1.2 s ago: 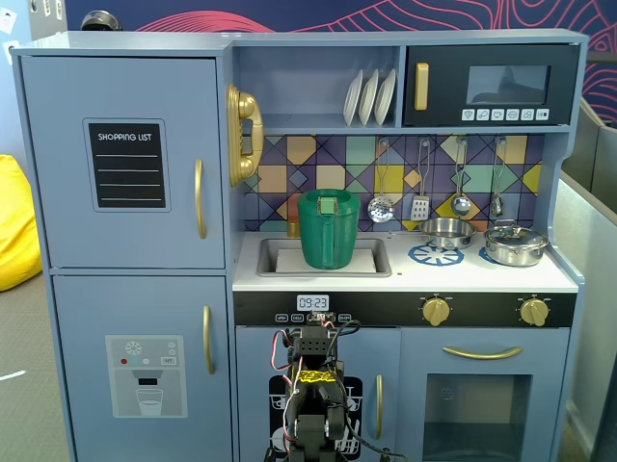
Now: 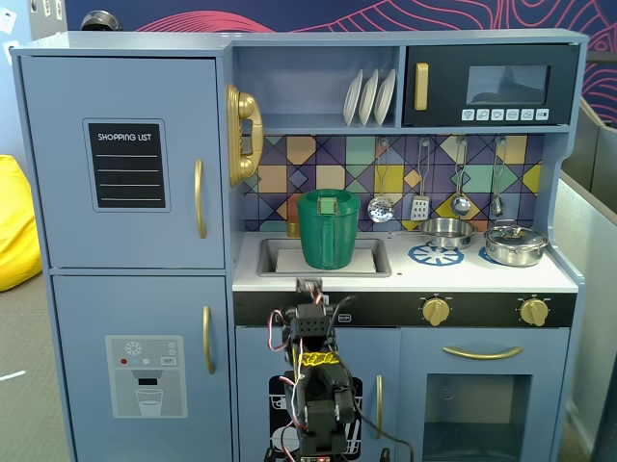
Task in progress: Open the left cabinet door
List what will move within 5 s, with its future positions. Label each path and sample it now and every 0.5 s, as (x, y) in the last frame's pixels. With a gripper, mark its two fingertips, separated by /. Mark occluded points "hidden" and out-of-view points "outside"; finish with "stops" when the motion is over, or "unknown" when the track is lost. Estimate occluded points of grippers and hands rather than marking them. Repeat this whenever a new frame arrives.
blue cabinet door with shopping list: (127, 162) (127, 162) (127, 162) (127, 162) (127, 162) (124, 166) (120, 170) (108, 176) (96, 181) (87, 184) (84, 185)
gripper: (313, 374)/(312, 374) (263, 277)/(259, 278) (226, 234)/(217, 236) (214, 210)/(205, 213) (196, 204)/(188, 207) (161, 212)/(154, 217) (209, 205)/(202, 209) (245, 215)/(240, 217) (179, 228)/(174, 231) (129, 247)/(125, 251) (273, 262)/(269, 263)

